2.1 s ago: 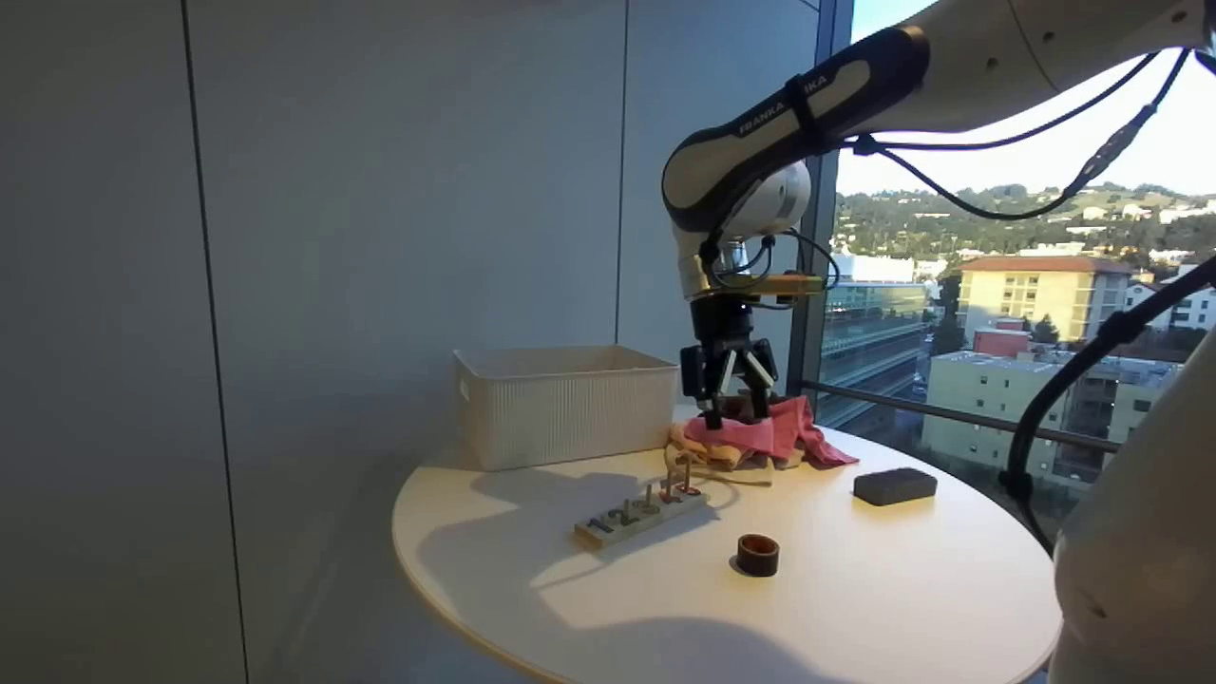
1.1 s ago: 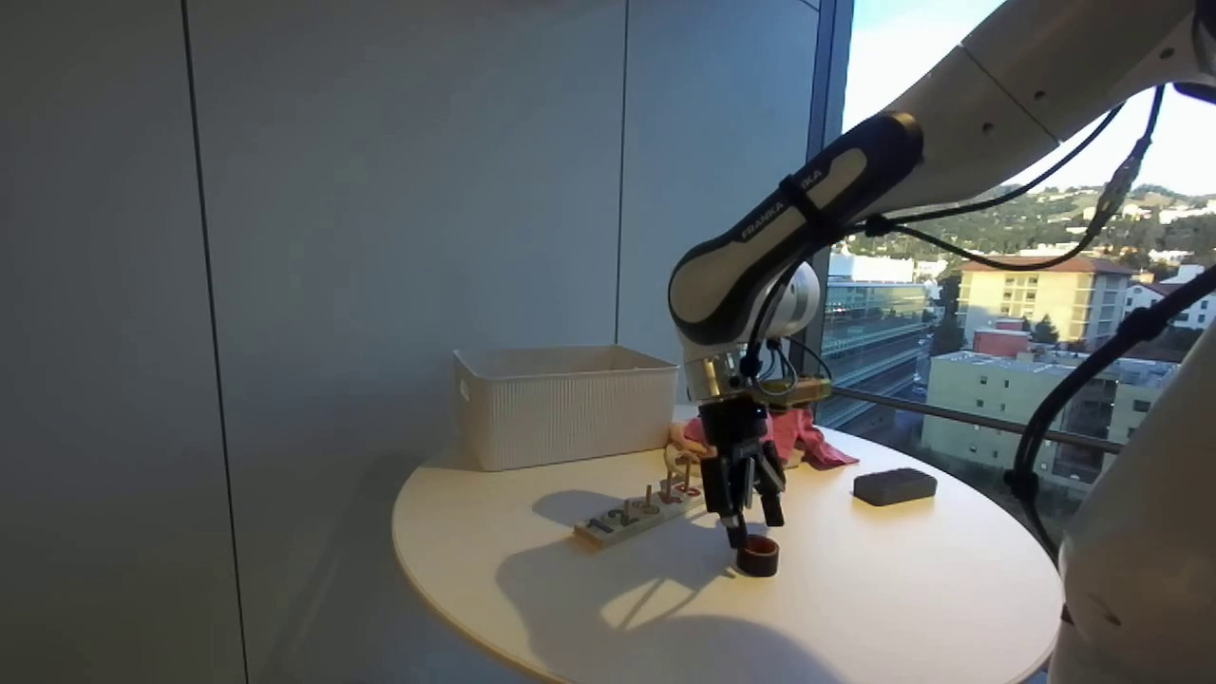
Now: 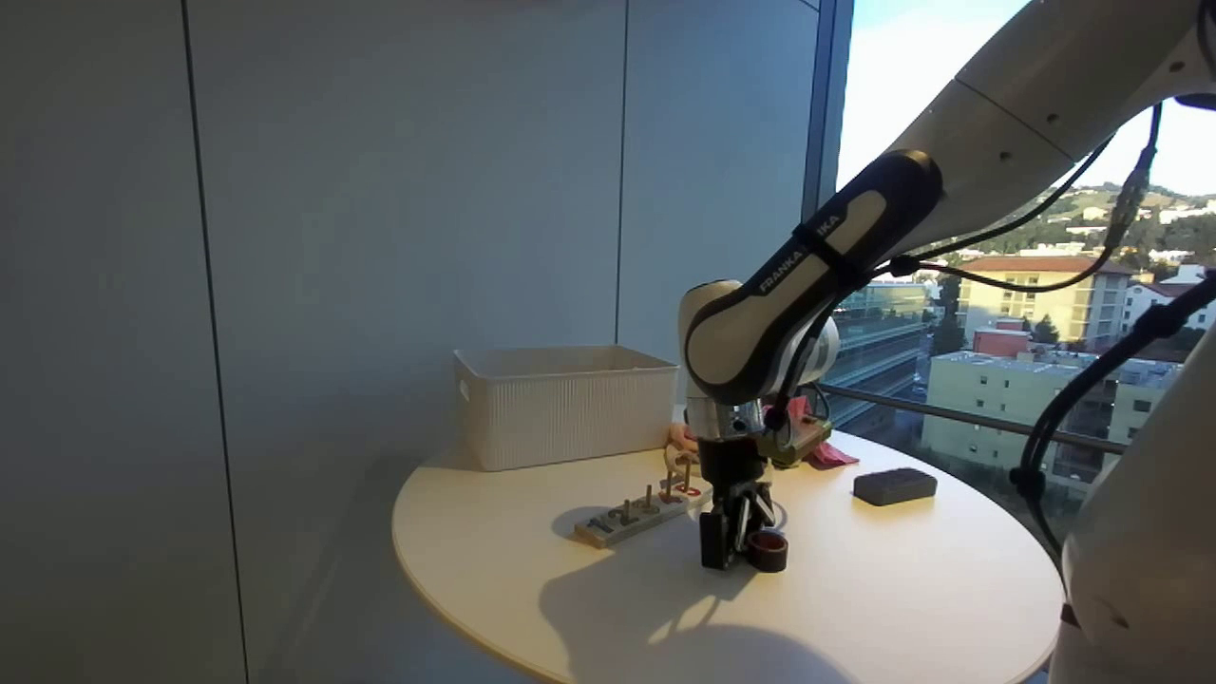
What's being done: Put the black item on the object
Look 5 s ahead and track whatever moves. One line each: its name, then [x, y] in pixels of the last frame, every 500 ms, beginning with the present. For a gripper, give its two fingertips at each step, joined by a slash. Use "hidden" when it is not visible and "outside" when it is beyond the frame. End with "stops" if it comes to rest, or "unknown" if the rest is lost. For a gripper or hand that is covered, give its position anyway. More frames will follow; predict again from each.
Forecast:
black tape roll: [766, 551] [766, 551] [766, 551] [766, 551] [766, 551] [766, 548] [766, 544] [756, 527] [725, 482] [698, 440] [704, 426]
gripper: [752, 572]/[740, 585] [754, 558]/[731, 581] [750, 504]/[714, 531] [771, 524]/[737, 555] [775, 536]/[750, 557] [777, 533]/[752, 558] [773, 544]/[759, 560] [763, 514]/[752, 533] [725, 468]/[720, 490] [698, 426]/[693, 450] [713, 403]/[705, 424]

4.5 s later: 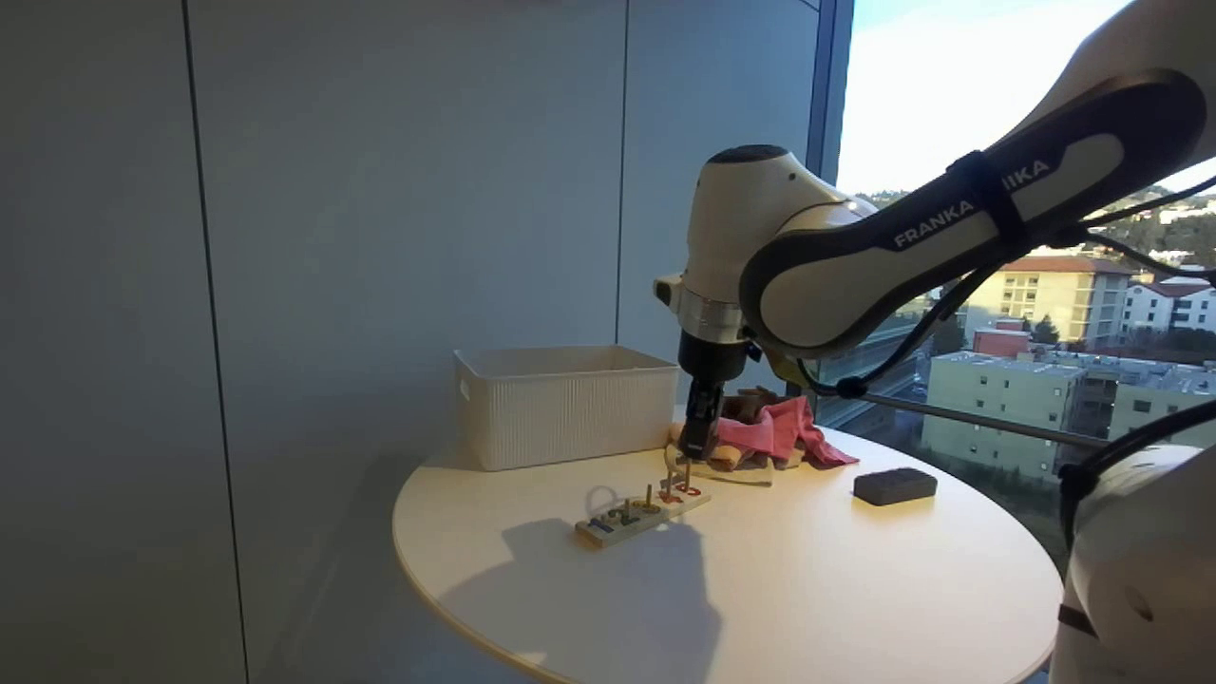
black tape roll: [697, 441] [704, 427] [696, 431] [681, 443] [686, 451] [682, 438] [703, 443] [710, 450] [705, 456] [700, 471] [697, 490]
gripper: [698, 429]/[693, 453] [713, 402]/[705, 423] [701, 423]/[694, 441] [683, 433]/[677, 449] [691, 444]/[685, 460] [685, 425]/[680, 444] [706, 432]/[700, 452] [712, 439]/[709, 458] [708, 445]/[706, 463] [699, 456]/[700, 477] [697, 449]/[699, 481]

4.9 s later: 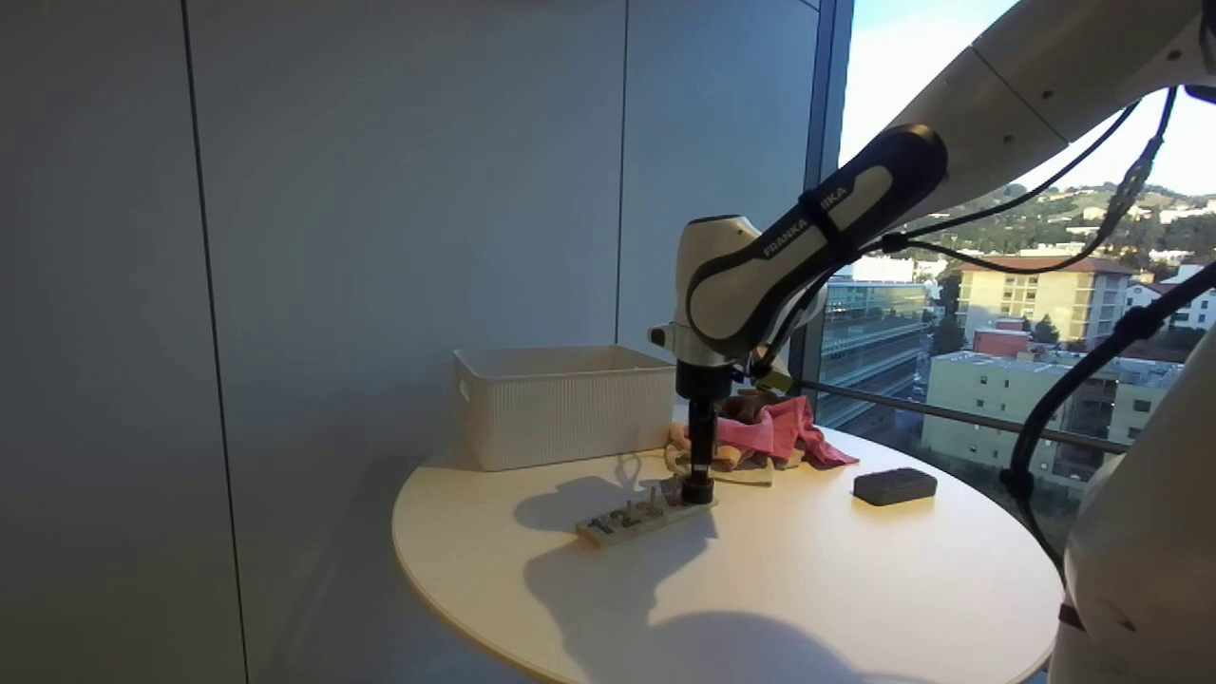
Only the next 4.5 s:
gripper: [698, 448]/[699, 481] [695, 454]/[697, 485] [693, 462]/[694, 491] [688, 472]/[688, 497] [686, 479]/[685, 493] [685, 478]/[685, 492] [686, 473]/[686, 495] [693, 464]/[689, 492] [716, 442]/[714, 475] [740, 430]/[738, 464]

